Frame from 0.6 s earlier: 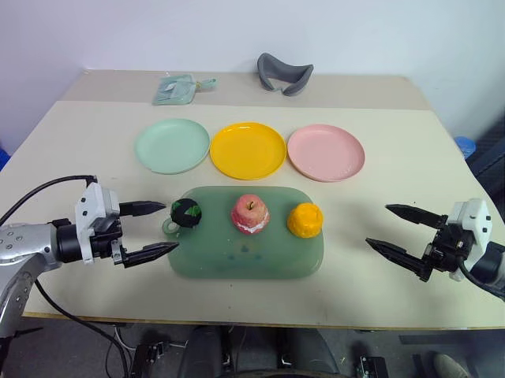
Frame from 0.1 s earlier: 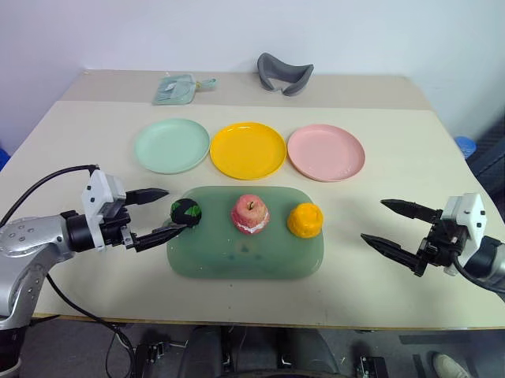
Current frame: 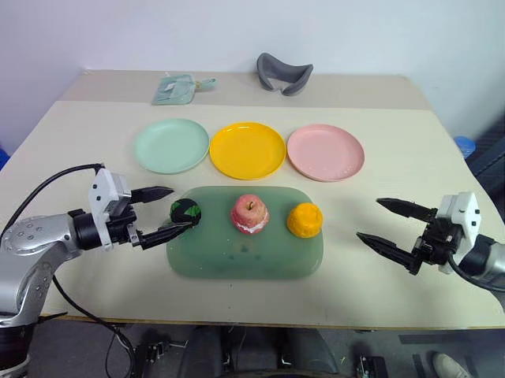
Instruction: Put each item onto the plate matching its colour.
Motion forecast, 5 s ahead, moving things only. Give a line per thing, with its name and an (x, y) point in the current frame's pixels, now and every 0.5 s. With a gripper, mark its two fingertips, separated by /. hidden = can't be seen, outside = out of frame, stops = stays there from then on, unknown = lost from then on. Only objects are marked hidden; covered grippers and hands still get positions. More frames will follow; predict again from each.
black and green ball: (185, 213) (185, 213) (185, 213) (188, 214) (172, 175) (157, 140) (161, 146) hidden (161, 150) stops
left gripper: (174, 190)/(193, 224) (177, 190)/(197, 219) (179, 190)/(201, 215) (183, 200)/(206, 220) (165, 165)/(187, 176) (147, 130)/(169, 138) (156, 130)/(183, 139) (180, 126)/(211, 140) (226, 165)/(243, 192) (215, 181)/(227, 213) (190, 206)/(200, 243)
right gripper: (376, 200)/(356, 233) (344, 187)/(330, 224) (312, 174)/(304, 215) (306, 175)/(299, 215) (303, 161)/(293, 200) (293, 131)/(276, 167) (283, 113)/(260, 145) (290, 129)/(267, 161) (296, 163)/(278, 198) (279, 171)/(263, 207) (257, 185)/(244, 219)

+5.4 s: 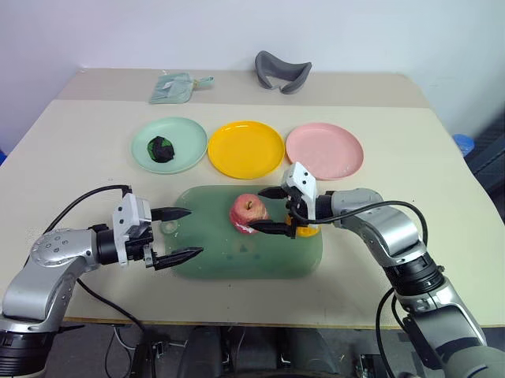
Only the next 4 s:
pink apple: (249, 213) (251, 206) (291, 158) (321, 140) (324, 149) (321, 149) (321, 149) (321, 149) (316, 146)
yellow-orange fruit: (305, 220) (306, 218) (312, 215) (312, 215) (312, 215) (312, 215) (304, 206) (249, 142) (241, 158)
left gripper: (192, 212)/(204, 249) (193, 213)/(208, 249) (206, 188)/(225, 219) (208, 183)/(229, 212) (209, 194)/(228, 228) (217, 194)/(230, 232) (214, 189)/(228, 226) (189, 168)/(217, 191) (181, 157)/(213, 174)
right gripper: (257, 193)/(245, 224) (256, 188)/(246, 210) (301, 146)/(285, 161) (330, 132)/(313, 143) (332, 156)/(314, 179) (315, 194)/(300, 220) (305, 189)/(286, 213) (254, 130)/(230, 145) (261, 124)/(236, 140)

